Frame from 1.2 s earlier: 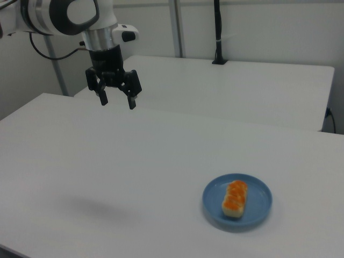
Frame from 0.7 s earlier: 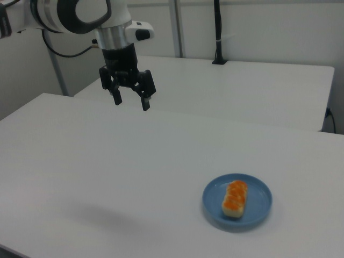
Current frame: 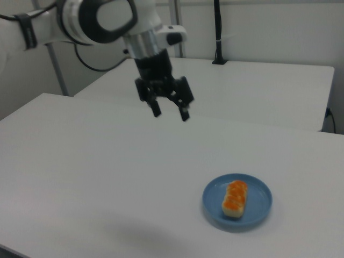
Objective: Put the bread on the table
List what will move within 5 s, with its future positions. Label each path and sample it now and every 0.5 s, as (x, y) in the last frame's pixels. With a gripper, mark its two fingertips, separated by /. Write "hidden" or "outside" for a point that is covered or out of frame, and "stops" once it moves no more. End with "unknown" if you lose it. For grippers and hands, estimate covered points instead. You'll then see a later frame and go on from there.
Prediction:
golden bread roll: (235, 199) (235, 199) (235, 199) (237, 200) (239, 200) (242, 212) (246, 240) (248, 247) (249, 254) stops
gripper: (184, 119)/(158, 116) (221, 164)/(193, 160) (241, 198)/(214, 190) (244, 204)/(223, 197) (239, 198)/(228, 194) (256, 213)/(242, 208) (253, 246)/(238, 241) outside outside (236, 209)/(208, 188) (177, 127)/(159, 109)

